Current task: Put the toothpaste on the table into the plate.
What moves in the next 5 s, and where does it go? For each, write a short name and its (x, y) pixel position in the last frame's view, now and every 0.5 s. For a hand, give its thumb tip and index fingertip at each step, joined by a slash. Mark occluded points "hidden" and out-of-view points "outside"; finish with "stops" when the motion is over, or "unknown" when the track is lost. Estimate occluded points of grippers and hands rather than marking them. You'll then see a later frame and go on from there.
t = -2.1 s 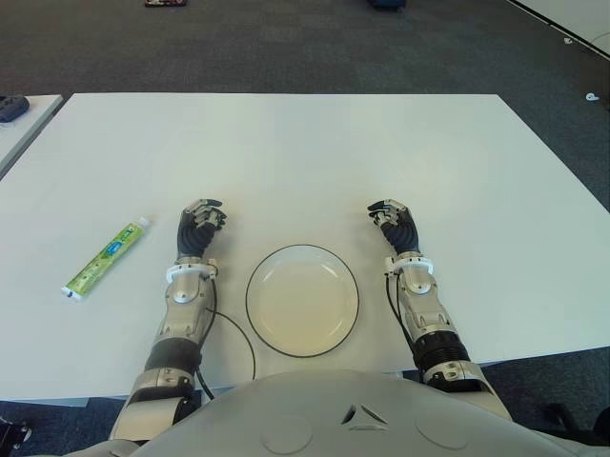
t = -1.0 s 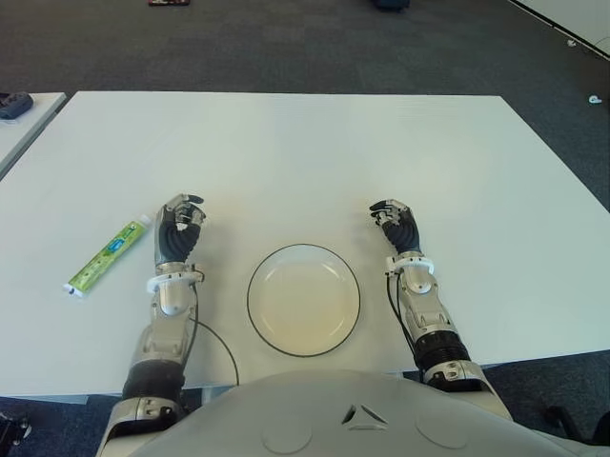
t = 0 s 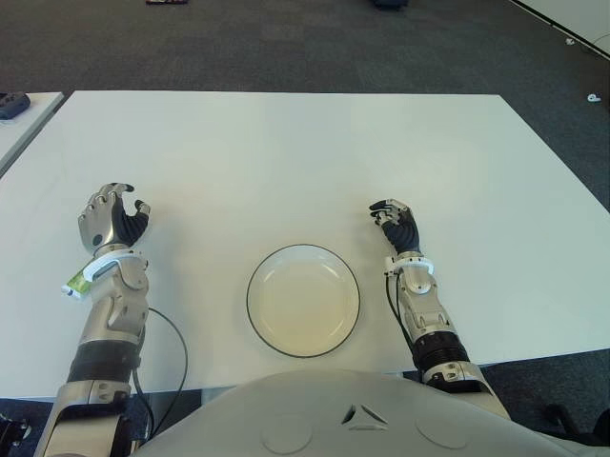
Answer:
green toothpaste tube: (106, 259) (108, 258) (112, 255) (116, 261) (116, 268) (116, 275) stops
left robot hand: (138, 203)/(132, 189) (130, 212)/(108, 195) (123, 227)/(98, 214) (120, 232)/(95, 219) (122, 245)/(101, 229) (132, 244)/(102, 223) (116, 229)/(79, 196) (97, 220)/(63, 181) (91, 218)/(60, 178) (83, 214)/(81, 183) (98, 231)/(104, 201)

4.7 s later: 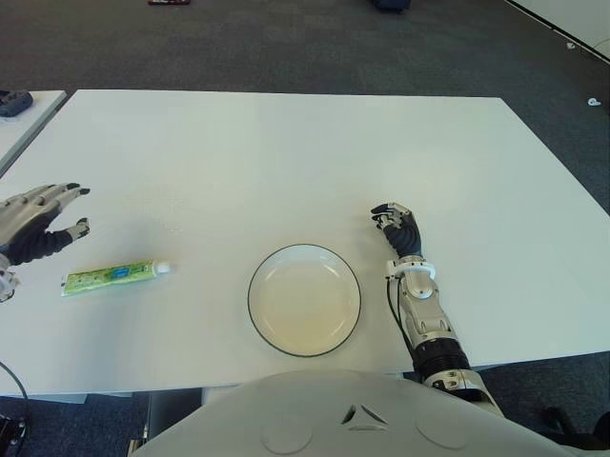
left robot hand: (86, 220)/(90, 190) (109, 241)/(116, 211) (126, 261)/(137, 227) (130, 277)/(147, 239) (133, 285)/(153, 248) (135, 287)/(154, 254) (133, 287)/(149, 257) (133, 277)/(144, 250) (134, 260)/(140, 236) (134, 244)/(137, 222) (131, 246)/(133, 225)

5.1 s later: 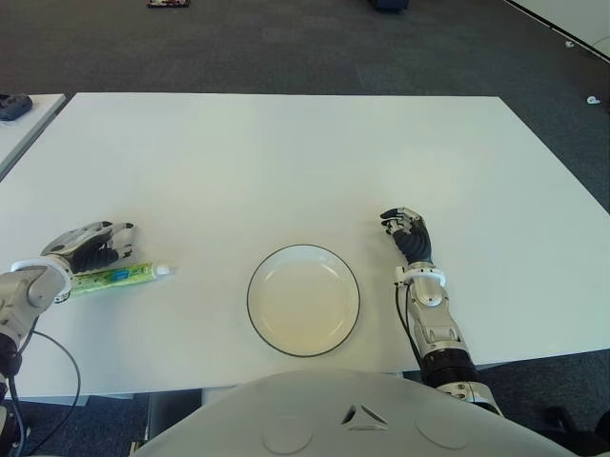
left robot hand: (131, 247)/(133, 226) (120, 240)/(128, 217) (104, 228)/(109, 201) (103, 222)/(94, 178) (112, 228)/(117, 192) (136, 248)/(144, 212) (153, 270)/(165, 235) (157, 275)/(169, 241) (160, 278)/(172, 244) (156, 279)/(169, 245) (147, 281)/(161, 250)

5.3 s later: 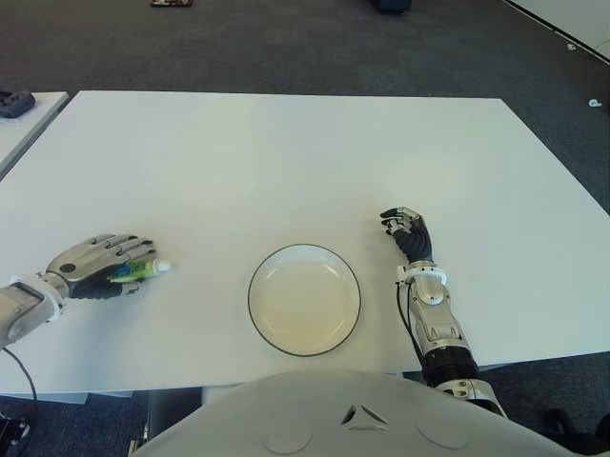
green toothpaste tube: (117, 275) (115, 275) (114, 275) (112, 274) (111, 271) (107, 265) (103, 261) (105, 260) (107, 259) (108, 255) (111, 239)
left robot hand: (141, 282)/(155, 252) (138, 280)/(153, 250) (136, 278)/(150, 248) (136, 275)/(147, 246) (132, 271)/(142, 243) (123, 265)/(131, 245) (116, 263)/(127, 246) (118, 262)/(128, 246) (120, 261)/(129, 245) (123, 257)/(131, 242) (129, 241)/(134, 226)

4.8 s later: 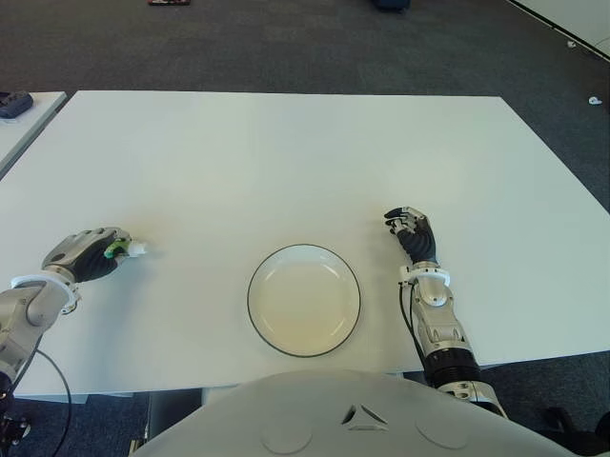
green toothpaste tube: (109, 252) (113, 224) (116, 201) (130, 182) (192, 191) (258, 207) (286, 229) (305, 251) (306, 255) (306, 264) (300, 279)
left robot hand: (125, 255)/(132, 241) (134, 224)/(136, 208) (140, 201)/(141, 184) (153, 185)/(155, 167) (212, 198)/(218, 179) (273, 219)/(285, 200) (295, 243)/(310, 228) (308, 267)/(326, 255) (308, 273)/(327, 262) (310, 281)/(332, 267) (308, 289)/(338, 260)

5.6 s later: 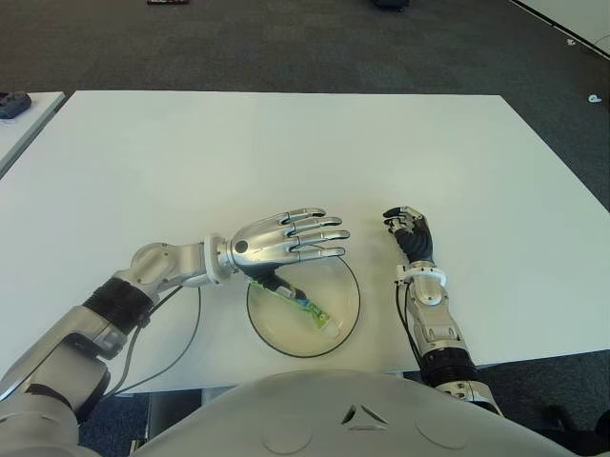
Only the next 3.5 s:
left robot hand: (305, 298)/(345, 251) (299, 267)/(323, 220) (289, 217)/(286, 170) (274, 188)/(255, 148) (249, 200)/(235, 178) (227, 202)/(228, 184) (222, 202)/(224, 186) (221, 204)/(226, 190)

